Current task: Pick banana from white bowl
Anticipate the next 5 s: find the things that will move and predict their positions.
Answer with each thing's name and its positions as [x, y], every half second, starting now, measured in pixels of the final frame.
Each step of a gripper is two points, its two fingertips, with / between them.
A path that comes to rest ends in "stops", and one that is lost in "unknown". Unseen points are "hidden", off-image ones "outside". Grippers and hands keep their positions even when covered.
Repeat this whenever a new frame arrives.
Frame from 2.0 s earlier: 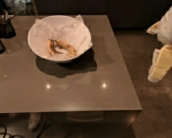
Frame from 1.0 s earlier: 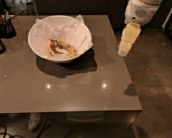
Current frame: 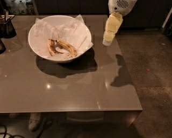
robot gripper: [106, 44]/[107, 39] [104, 42]/[105, 37] [91, 39]/[92, 34] [78, 36]/[79, 32] [76, 38]/[78, 34] [75, 40]/[77, 35] [74, 40]/[77, 35] [72, 40]/[76, 35] [69, 43]/[73, 37] [68, 45]/[71, 39] [67, 47]/[71, 41]

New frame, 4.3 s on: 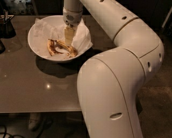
robot gripper: [68, 45]/[72, 39] [67, 46]/[71, 40] [66, 48]/[70, 41] [66, 48]/[70, 42] [66, 47]/[71, 41] [67, 48]/[71, 42] [66, 49]/[71, 42] [66, 49]/[70, 43] [66, 50]/[70, 43] stops

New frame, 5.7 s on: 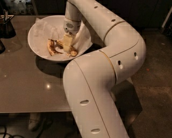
long spotted banana: [66, 47] [67, 47] [67, 47] [68, 46] [70, 44] [69, 43] [68, 41] [67, 41] [64, 41] [61, 43] [59, 45]
robot gripper: [66, 51]/[71, 45] [67, 50]/[70, 46] [68, 50]/[70, 45] [69, 48]/[70, 44] [71, 45]/[72, 41] [70, 44]/[71, 39] [69, 42]/[70, 38] [68, 42]/[69, 38] [65, 42]/[67, 38] [63, 44]/[65, 40] [60, 46]/[62, 41]

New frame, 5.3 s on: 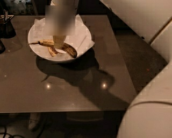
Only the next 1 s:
long spotted banana: [57, 46] [53, 51] [49, 55]
robot gripper: [58, 47]/[60, 43] [55, 52]/[57, 47] [51, 57]/[54, 51]

